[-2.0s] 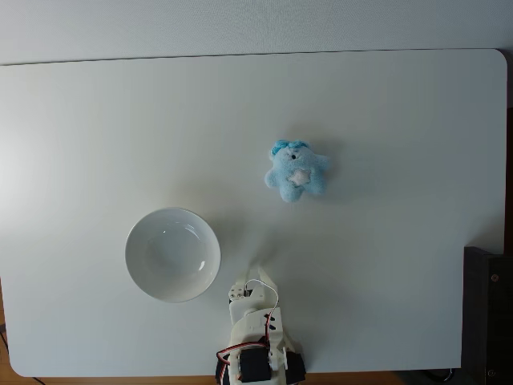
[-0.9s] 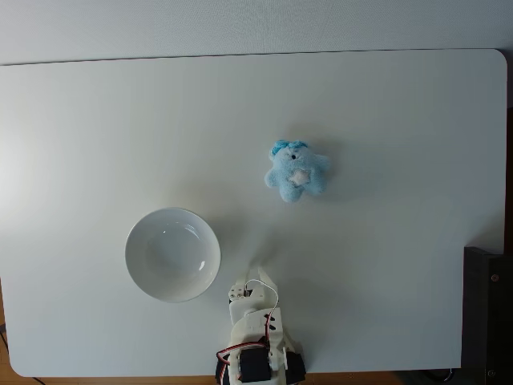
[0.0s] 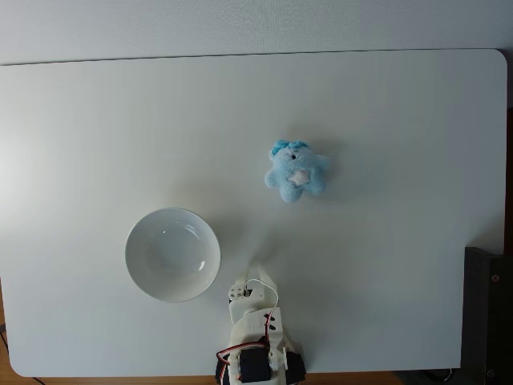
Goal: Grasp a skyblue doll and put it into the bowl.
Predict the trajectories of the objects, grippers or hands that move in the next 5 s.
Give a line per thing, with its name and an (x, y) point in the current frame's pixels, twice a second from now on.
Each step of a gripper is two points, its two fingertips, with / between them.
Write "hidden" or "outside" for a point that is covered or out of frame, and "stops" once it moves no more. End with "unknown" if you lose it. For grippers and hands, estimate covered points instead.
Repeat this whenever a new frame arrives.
white robot gripper: (248, 269)/(260, 267) (238, 260)/(258, 258) (233, 261)/(281, 260) (232, 269)/(320, 271) (247, 221)/(341, 227) (256, 173)/(347, 183) (253, 158)/(337, 168) (245, 159)/(322, 168) (251, 159)/(315, 167) (271, 160)/(312, 166) (285, 162)/(308, 165)

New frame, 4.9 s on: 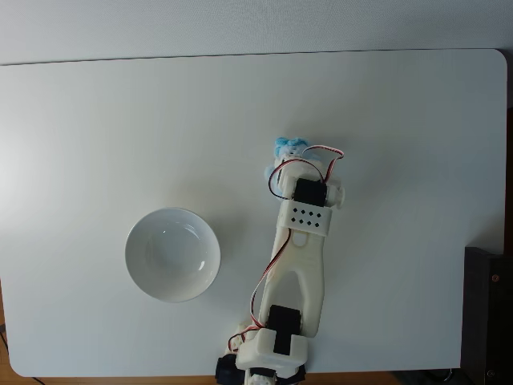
sky-blue plush doll: (294, 167) (294, 167) (310, 156) (304, 178) (216, 205) (128, 233) (159, 247) (168, 249) (171, 248) (174, 247) (176, 246)
white robot gripper: (285, 162)/(308, 165) (285, 162)/(307, 165) (295, 151)/(321, 156) (277, 172)/(321, 175) (196, 207)/(234, 200) (115, 243)/(147, 225) (147, 254)/(172, 239) (157, 255)/(180, 241) (160, 254)/(182, 240) (163, 253)/(185, 239) (163, 250)/(186, 236)

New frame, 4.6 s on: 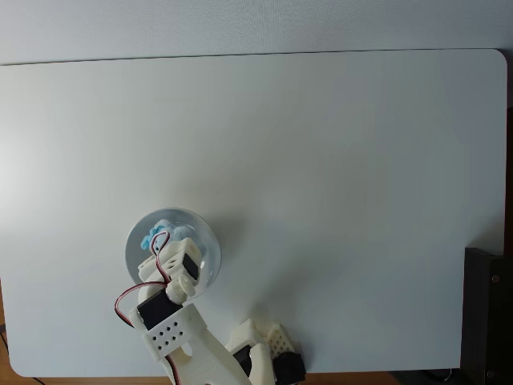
white robot gripper: (163, 253)/(185, 239) (163, 250)/(186, 236) (163, 247)/(187, 232) (170, 246)/(195, 233) (208, 254)/(227, 249) (231, 256)/(246, 254) (244, 255)/(257, 253) (253, 257)/(264, 256) (253, 265)/(263, 264) (252, 276)/(262, 274) (251, 278)/(262, 276)

